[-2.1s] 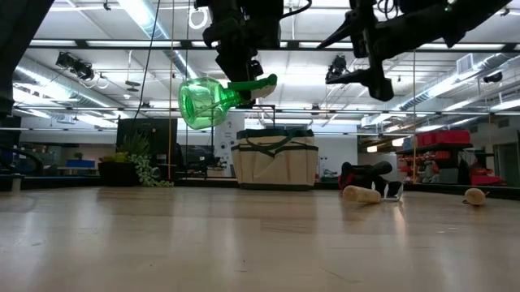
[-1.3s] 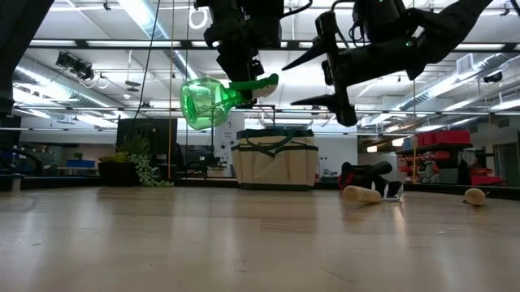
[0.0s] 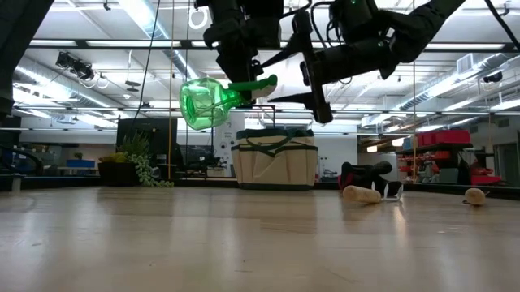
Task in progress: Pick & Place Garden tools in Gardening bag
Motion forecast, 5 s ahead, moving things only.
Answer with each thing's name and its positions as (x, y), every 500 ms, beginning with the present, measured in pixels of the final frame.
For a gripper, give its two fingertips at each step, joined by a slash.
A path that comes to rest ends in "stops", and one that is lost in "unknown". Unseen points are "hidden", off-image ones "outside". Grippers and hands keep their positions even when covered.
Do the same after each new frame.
robot's left gripper: (250, 102)/(245, 98) (250, 102)/(246, 98) (250, 102)/(246, 97) (251, 102)/(246, 97) (250, 102)/(246, 97) (251, 102)/(246, 97) (251, 103)/(244, 97) (243, 97)/(235, 90) (252, 60)/(246, 52) (257, 42)/(255, 38) (257, 32)/(257, 31)
robot's right gripper: (259, 69)/(268, 101) (262, 74)/(271, 105) (264, 80)/(269, 98) (265, 83)/(269, 96) (266, 86)/(268, 93) (266, 87)/(268, 93) (266, 86)/(268, 93) stops

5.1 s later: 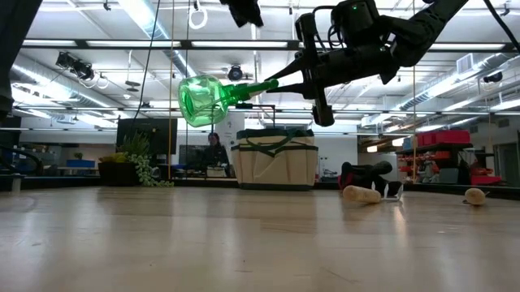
green spray bottle: (219, 98) (219, 98) (222, 78) (237, 58) (250, 45) (258, 35) (266, 26) (266, 21) (266, 12) stops
robot's left gripper: (258, 19)/(258, 19) outside outside outside outside outside outside outside outside outside outside
robot's right gripper: (265, 82)/(267, 89) (265, 82)/(267, 88) (264, 69)/(265, 75) (278, 45)/(278, 51) (295, 32)/(296, 37) (298, 15)/(299, 20) (301, 14)/(302, 19) (301, 14)/(301, 19) outside/(301, 5) stops

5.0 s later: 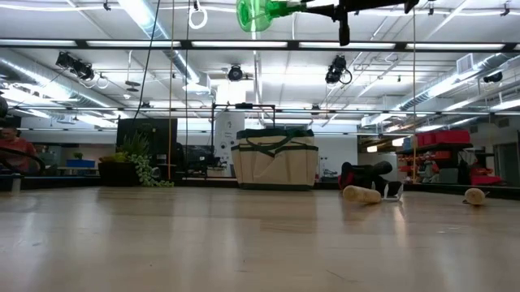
green spray bottle: (266, 11) (265, 5) (265, 3) (265, 3) (267, 12) (273, 24) (284, 25) (290, 15) (281, 31) (280, 39) (279, 47)
robot's right gripper: (301, 3)/(301, 8) outside/(301, 3) outside/(300, 3) (300, 1)/(300, 4) (300, 4)/(301, 6) (302, 22)/(303, 24) (315, 12)/(316, 14) (319, 3)/(320, 5) (308, 15)/(310, 17) (308, 27)/(309, 29) (303, 19)/(305, 21)

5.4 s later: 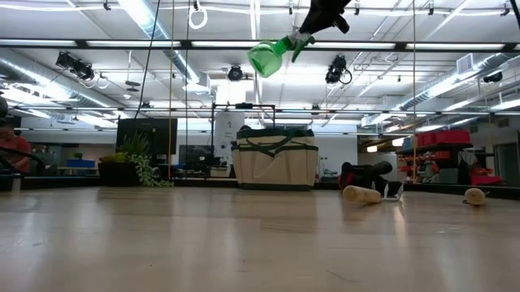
green spray bottle: (279, 54) (287, 80) (294, 104) (295, 106) (300, 107) (299, 104) (299, 110) (298, 127) (297, 131) stops
robot's right gripper: (301, 32)/(302, 34) (308, 55)/(310, 56) (314, 77)/(315, 77) (315, 78)/(316, 79) (319, 75)/(319, 75) (320, 62)/(320, 63) (315, 84)/(315, 85) (313, 99)/(313, 99) stops

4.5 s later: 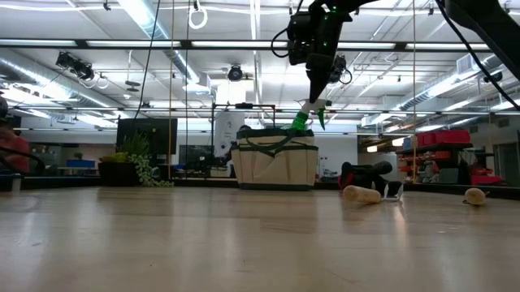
green spray bottle: (297, 131) (297, 131) (302, 144) stops
beige and green gardening bag: (275, 160) (275, 160) (286, 160) stops
robot's right gripper: (312, 102)/(312, 102) (313, 102)/(313, 102) (320, 117)/(320, 117) (319, 117)/(320, 118) (315, 103)/(316, 103) (314, 82)/(316, 83) (294, 46)/(298, 53) (290, 15)/(292, 25) outside/(278, 2) outside/(275, 12) outside/(307, 10)

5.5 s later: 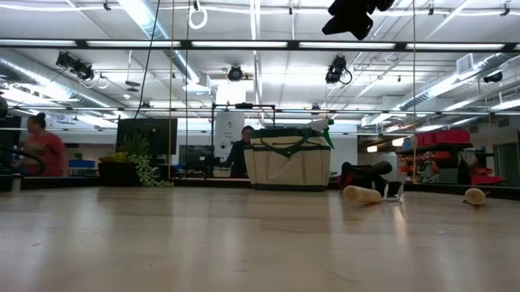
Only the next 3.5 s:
robot's right gripper: (330, 15)/(325, 33) (351, 33)/(341, 48) (367, 52)/(353, 63) (364, 64)/(347, 75) (366, 72)/(346, 84) (375, 85)/(347, 92) (376, 122)/(345, 124) (381, 151)/(345, 153)

